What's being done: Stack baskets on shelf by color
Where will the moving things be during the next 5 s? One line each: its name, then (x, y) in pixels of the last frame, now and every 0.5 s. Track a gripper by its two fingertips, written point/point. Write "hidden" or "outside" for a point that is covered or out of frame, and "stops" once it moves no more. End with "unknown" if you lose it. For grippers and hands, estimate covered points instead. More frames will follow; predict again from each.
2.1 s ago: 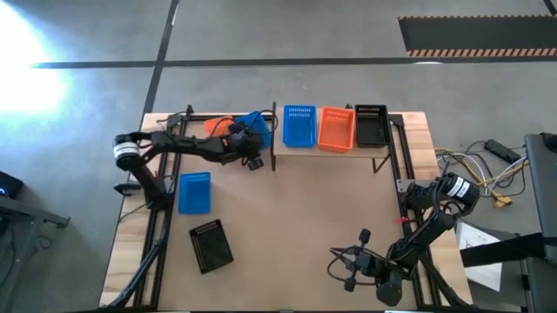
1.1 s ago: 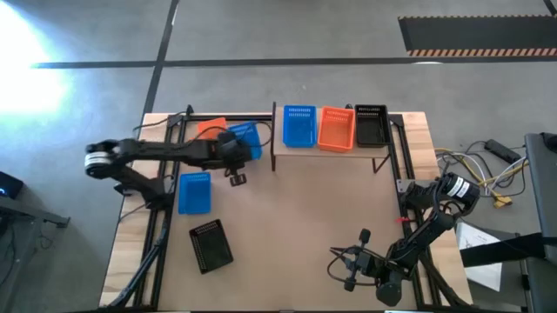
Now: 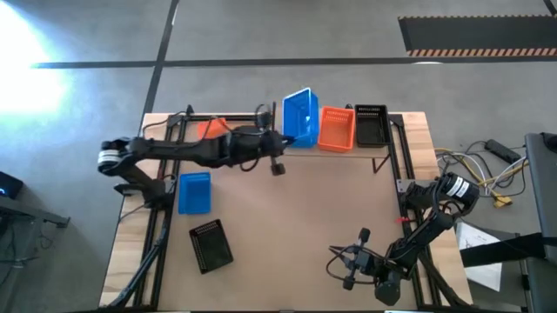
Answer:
blue plastic basket: (300, 116) (298, 123) (298, 129) stops
blue plastic basket: (195, 193) (195, 193) (195, 193) (195, 193) (195, 193) (195, 193) (194, 194) (191, 194) (193, 187) (202, 191) (253, 222)
robot's left gripper: (293, 137)/(293, 137) (294, 136)/(295, 139) (287, 144)/(288, 152) (243, 202)/(244, 210) (205, 222)/(207, 229) (201, 202)/(205, 208) (197, 206)/(200, 214) (199, 206)/(202, 217) (195, 199)/(198, 210) (204, 207)/(204, 208) (249, 239)/(249, 239)
robot's right gripper: (330, 248)/(330, 248) (330, 248)/(330, 248) (330, 249)/(330, 248) (329, 249)/(330, 249) (330, 249)/(330, 249) (329, 247)/(329, 247) (329, 247)/(329, 247) (329, 247)/(329, 247) (329, 247)/(329, 247) (333, 260)/(333, 259) (366, 304)/(366, 303)

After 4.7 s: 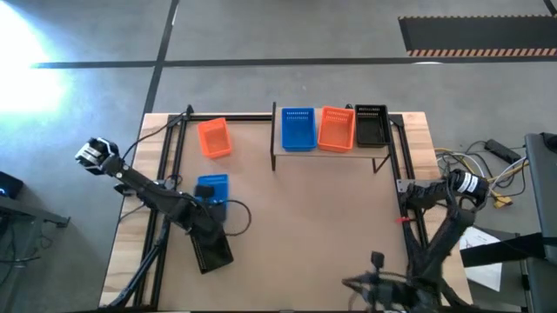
blue plastic basket: (211, 197) (280, 238) (293, 239) (305, 239) (305, 239) (305, 239) (305, 239) (305, 239) (307, 241) (310, 241) (313, 241)
black plastic basket: (211, 246) (211, 250) (211, 250) (211, 250) (211, 250) (215, 248) (246, 233) (259, 227) (264, 223) (265, 221) (267, 218)
robot's left gripper: (217, 215)/(217, 215) (270, 258)/(270, 258) (296, 263)/(296, 263) (290, 241)/(285, 252) (216, 223)/(215, 236) (185, 254)/(187, 259) (244, 251)/(244, 253) (244, 247)/(244, 249) (242, 229)/(242, 230) (249, 192)/(250, 193) (249, 201)/(250, 202)
robot's right gripper: (343, 281)/(344, 280) (365, 298)/(365, 297) (348, 273)/(348, 272) (341, 261)/(341, 260) (338, 260)/(339, 260) (332, 263)/(332, 263) (318, 271)/(318, 270) (284, 251)/(283, 244) (282, 223)/(281, 217) (287, 225)/(285, 219) (275, 235)/(273, 229)

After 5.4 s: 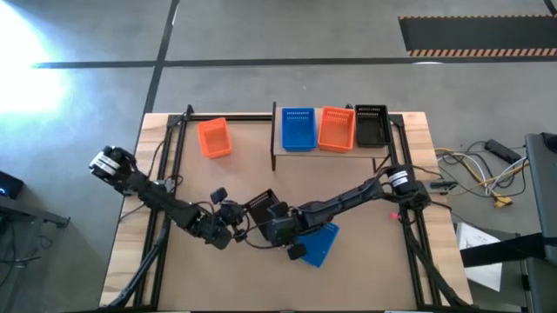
black plastic basket: (268, 216) (291, 210) (360, 154) (379, 116) (379, 112) (376, 117) (374, 119) (372, 121) stops
robot's right gripper: (277, 234)/(275, 230) (297, 229)/(297, 229) (355, 179)/(355, 179) (376, 136)/(376, 136) (375, 136)/(375, 136) (375, 140)/(376, 136) (378, 137)/(379, 130) (375, 135)/(377, 129) (363, 143)/(367, 136) (332, 166)/(332, 162) (342, 150)/(342, 148)

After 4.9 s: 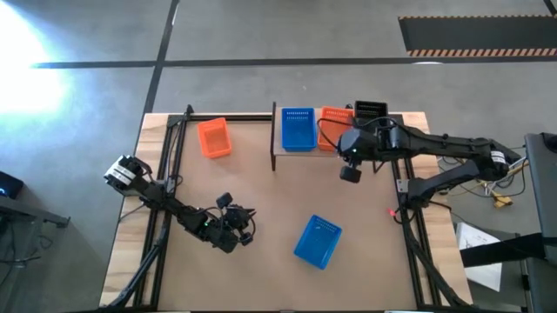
blue plastic basket: (318, 242) (318, 242) (318, 242) (318, 242) (318, 242) (318, 242) (318, 241) (319, 239) (309, 182) (302, 135) (300, 130)
robot's left gripper: (256, 211)/(256, 212) (256, 211)/(256, 212) (256, 211)/(257, 212) (240, 181)/(241, 183) (233, 168)/(235, 171) (274, 240)/(270, 248) (305, 257)/(301, 266) (305, 250)/(304, 254) (298, 241)/(298, 241) (294, 148)/(294, 148) (293, 142)/(293, 142)
robot's right gripper: (341, 150)/(342, 148) (345, 147)/(346, 145) (321, 178)/(321, 176) (327, 238)/(327, 236) (328, 261)/(328, 259) (334, 266)/(335, 264) (339, 266)/(340, 264) (340, 267)/(340, 264) (340, 266)/(340, 264) (336, 258)/(336, 256) (336, 258)/(336, 256)

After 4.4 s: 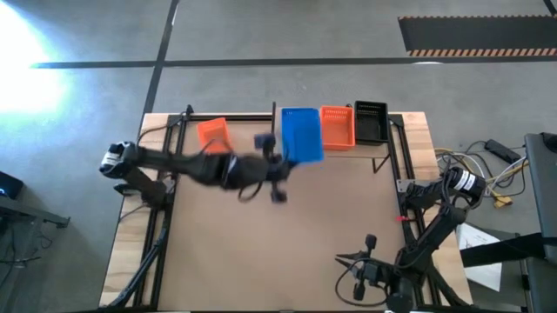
blue plastic basket: (302, 136) (300, 131) (298, 128) (298, 131) (299, 130) (299, 123) stops
robot's left gripper: (295, 162)/(295, 162) (292, 140)/(292, 140) (294, 143)/(294, 143) (293, 141)/(294, 145) (294, 148)/(295, 156) (294, 143)/(294, 151) (297, 136)/(299, 144) (297, 138)/(299, 146) (296, 129)/(299, 136) (296, 132)/(296, 133) (298, 137)/(298, 137)

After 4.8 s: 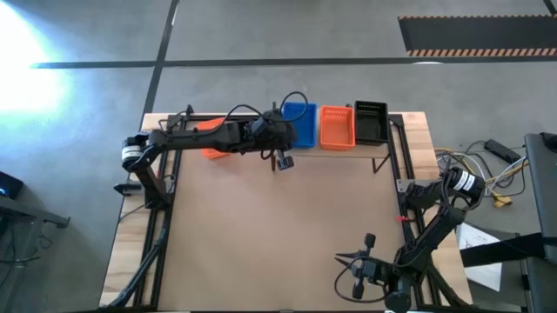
orange plastic basket: (214, 137) (214, 137) (214, 137) (215, 145) (216, 158) (217, 170) (275, 199) (334, 227) (339, 228) stops
robot's left gripper: (296, 137)/(296, 137) (305, 141)/(305, 141) (268, 168)/(268, 168) (219, 149)/(222, 155) (218, 144)/(221, 152) (217, 184)/(217, 184) (266, 257)/(266, 257) (323, 244)/(323, 244) (330, 234)/(327, 245) (287, 216)/(288, 229) (275, 217)/(277, 229)
robot's right gripper: (336, 257)/(336, 255) (336, 257)/(336, 255) (342, 261)/(342, 259) (342, 261)/(342, 259) (341, 259)/(341, 257) (341, 260)/(341, 258) (344, 274)/(344, 272) (355, 270)/(356, 268) (354, 261)/(354, 259) (325, 255)/(328, 246) (320, 241)/(326, 233)

